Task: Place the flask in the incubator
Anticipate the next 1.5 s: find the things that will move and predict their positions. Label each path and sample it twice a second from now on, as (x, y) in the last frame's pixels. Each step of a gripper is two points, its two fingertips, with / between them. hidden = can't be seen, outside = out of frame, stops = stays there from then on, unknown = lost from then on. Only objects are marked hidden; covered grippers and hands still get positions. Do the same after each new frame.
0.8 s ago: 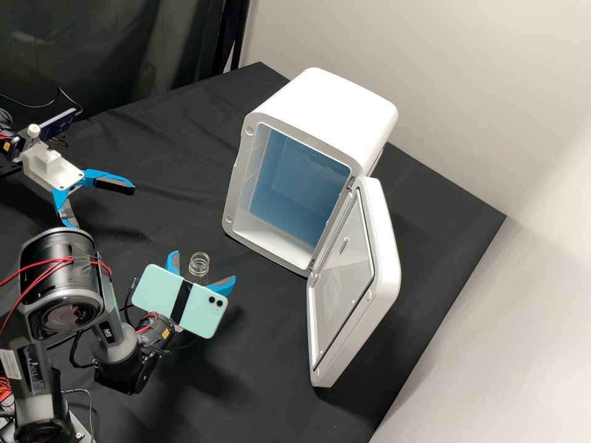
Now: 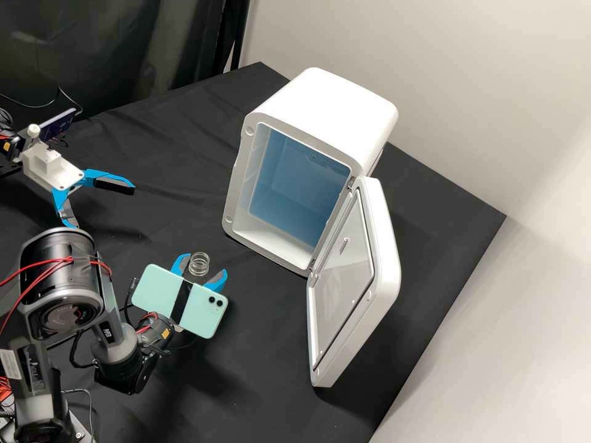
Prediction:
small clear glass flask: (198, 270) (198, 270) (200, 271) (211, 274)
right gripper: (190, 254)/(225, 269) (195, 255)/(220, 267) (198, 256)/(219, 266) (208, 258)/(229, 269)

